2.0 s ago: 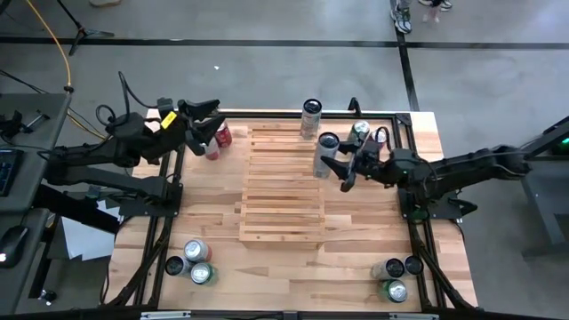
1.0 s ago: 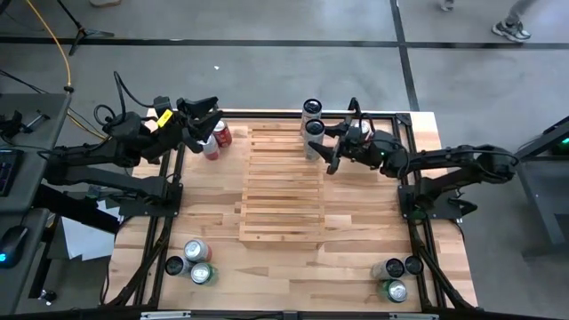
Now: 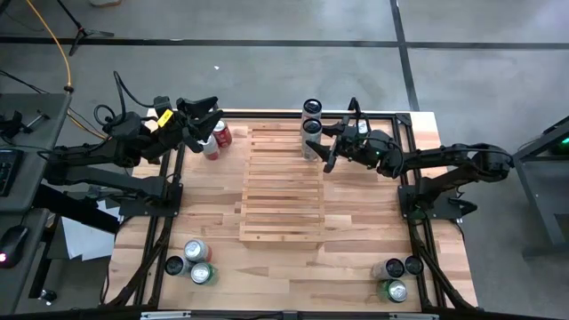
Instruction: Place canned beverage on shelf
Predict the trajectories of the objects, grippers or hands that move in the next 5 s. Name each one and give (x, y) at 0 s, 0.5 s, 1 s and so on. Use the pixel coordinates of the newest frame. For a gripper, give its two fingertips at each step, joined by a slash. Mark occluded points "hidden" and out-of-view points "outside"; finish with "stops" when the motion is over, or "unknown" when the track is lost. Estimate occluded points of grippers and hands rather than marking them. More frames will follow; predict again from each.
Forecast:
tall silver can with black lid: (311, 139) (311, 139) (314, 139) (314, 139) (314, 139) (314, 139) (314, 139) (314, 139) (314, 139) (313, 142) (308, 154)
robot's right gripper: (306, 140)/(311, 127) (305, 141)/(312, 126) (306, 142)/(313, 124) (313, 141)/(321, 122) (334, 139)/(339, 123) (336, 139)/(336, 131) (318, 143)/(336, 135) (304, 144)/(324, 137) (305, 135)/(327, 129) (311, 137)/(322, 130) (306, 158)/(305, 145)

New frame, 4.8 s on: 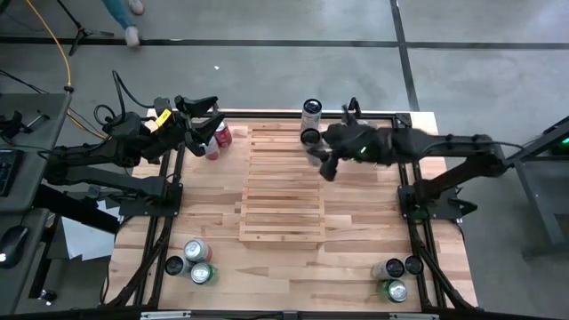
tall silver can with black lid: (313, 148) (301, 163) (305, 164) (309, 151) (307, 146) (304, 148) (305, 143) stops
robot's left gripper: (218, 98)/(224, 114) (218, 98)/(224, 114) (224, 103)/(228, 120) (234, 110)/(239, 126) (237, 111)/(242, 127) stops
robot's right gripper: (309, 149)/(314, 137) (309, 160)/(301, 147) (308, 162)/(304, 150) (309, 151)/(307, 140) (308, 143)/(307, 131) (304, 150)/(303, 137) (305, 145)/(305, 132) (305, 143)/(306, 130) stops

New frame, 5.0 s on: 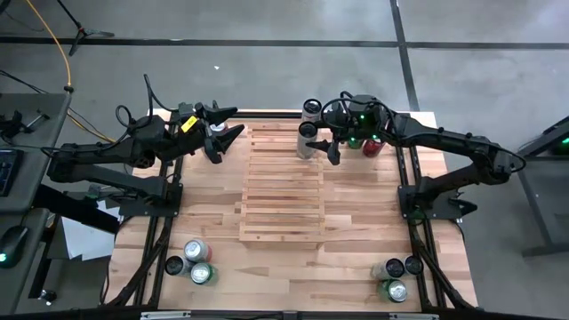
tall silver can with black lid: (307, 140) (307, 140) (307, 140) (307, 140) (307, 140) (308, 140) (307, 145) (297, 152) (287, 157) (288, 157) (292, 163)
robot's left gripper: (238, 109)/(244, 126) (238, 109)/(244, 126) (236, 108)/(243, 125) (245, 113)/(252, 129) (283, 123)/(290, 145) (305, 129)/(310, 148) (311, 135)/(314, 151) (296, 140)/(299, 155) (285, 148)/(289, 162) (285, 147)/(289, 162) (274, 142)/(277, 166)
robot's right gripper: (306, 144)/(308, 128) (306, 145)/(309, 129) (314, 145)/(317, 123) (323, 136)/(328, 116) (324, 134)/(330, 114) (324, 134)/(330, 114) (317, 137)/(323, 119) (311, 157)/(315, 133) (286, 158)/(292, 134) (280, 159)/(286, 139) (293, 157)/(295, 142)

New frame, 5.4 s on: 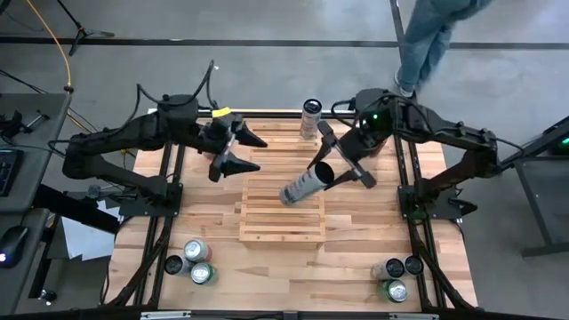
tall silver can with black lid: (307, 183) (302, 183) (299, 177) (296, 171) (294, 168) (293, 161) (290, 145) (286, 128) (283, 118) stops
robot's left gripper: (267, 147)/(261, 168) (294, 174)/(278, 183) (290, 185)/(274, 190) (289, 190)/(273, 194) (289, 185)/(278, 189) (288, 182)/(276, 186) (287, 153)/(278, 160) (286, 124)/(288, 136) stops
robot's right gripper: (323, 186)/(309, 169) (324, 186)/(308, 170) (318, 179)/(304, 160) (316, 175)/(303, 156) (319, 177)/(304, 158) (313, 169)/(296, 139) (324, 140)/(315, 112) (320, 125)/(320, 102) (302, 111)/(304, 91) (274, 109)/(273, 92) (274, 109)/(274, 96)

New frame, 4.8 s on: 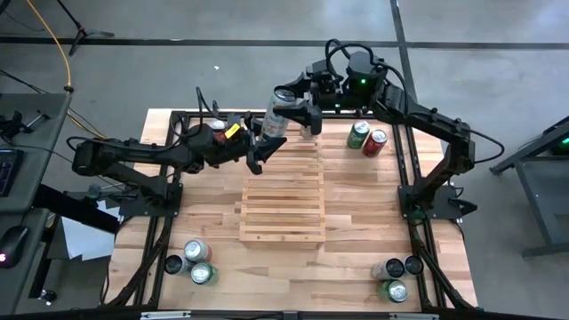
tall silver can with black lid: (276, 119) (286, 123) (325, 148) (317, 146) (309, 144) stops
robot's left gripper: (284, 123)/(286, 136) (282, 129)/(284, 145) (239, 109)/(244, 124) (237, 106)/(243, 119) (238, 106)/(243, 119) (238, 106)/(244, 120) (238, 106)/(243, 120) (238, 106)/(244, 121) (240, 110)/(245, 125) (240, 112)/(245, 126) (194, 184)/(204, 196)
robot's right gripper: (274, 110)/(274, 93) (283, 112)/(283, 98) (313, 144)/(315, 130) (307, 140)/(311, 127) (299, 141)/(303, 127) (299, 138)/(305, 121) (300, 134)/(307, 115) (326, 120)/(329, 100) (349, 125)/(345, 105) (344, 126)/(341, 106) (341, 131)/(339, 112)

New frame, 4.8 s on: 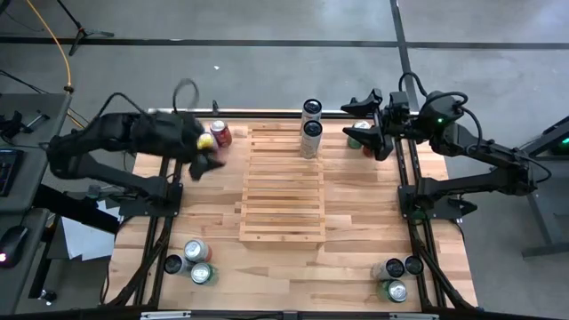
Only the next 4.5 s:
robot's left gripper: (217, 153)/(224, 165) (180, 222)/(194, 234) (157, 265)/(177, 271) (164, 258)/(182, 265) (163, 259)/(182, 266) (161, 258)/(179, 266) (165, 255)/(183, 263) (155, 250)/(172, 258) (150, 248)/(170, 257) (149, 251)/(174, 261)
robot's right gripper: (343, 128)/(340, 108) (339, 134)/(338, 115) (336, 137)/(337, 117) stops

